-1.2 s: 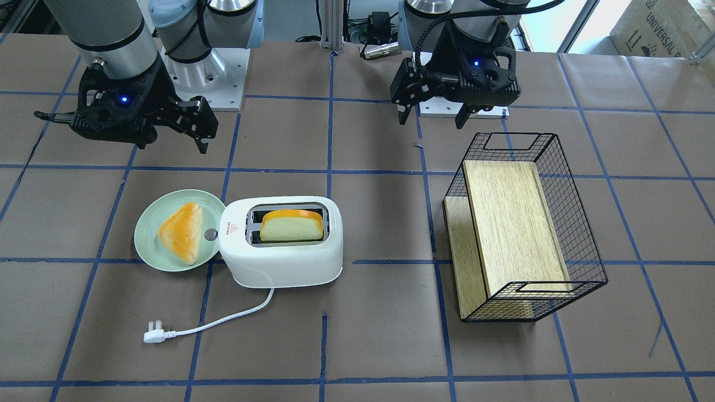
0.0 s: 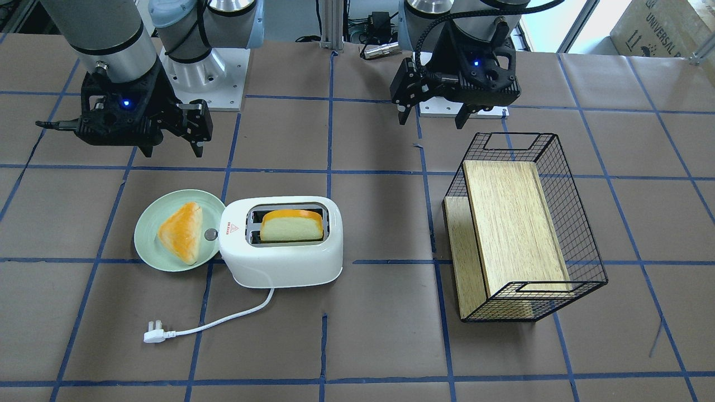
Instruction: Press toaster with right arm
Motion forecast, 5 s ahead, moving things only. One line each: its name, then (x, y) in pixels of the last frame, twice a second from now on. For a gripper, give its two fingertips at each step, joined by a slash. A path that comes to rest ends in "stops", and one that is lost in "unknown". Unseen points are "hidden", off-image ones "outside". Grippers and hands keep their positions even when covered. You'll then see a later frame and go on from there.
left gripper: (147, 156)/(199, 156) (162, 176)/(195, 177) (176, 196)/(191, 197) (188, 212)/(194, 214) (198, 225)/(204, 226) (203, 233)/(209, 234) (205, 238)/(210, 239) (207, 243)/(212, 244) (207, 245)/(213, 246) (208, 247)/(213, 248) (205, 240)/(210, 241)

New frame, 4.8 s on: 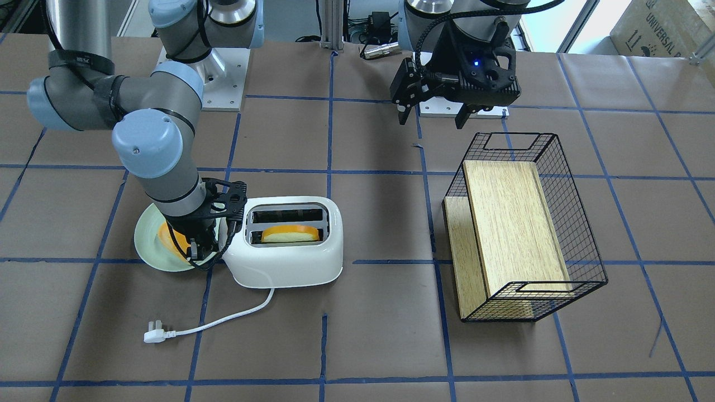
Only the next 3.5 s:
left gripper: (208, 248)/(213, 249) (201, 231)/(207, 232) (195, 214)/(200, 215) (188, 192)/(194, 193) (182, 160)/(188, 160) (178, 146)/(185, 146) (164, 146)/(194, 145) (155, 146)/(200, 145)

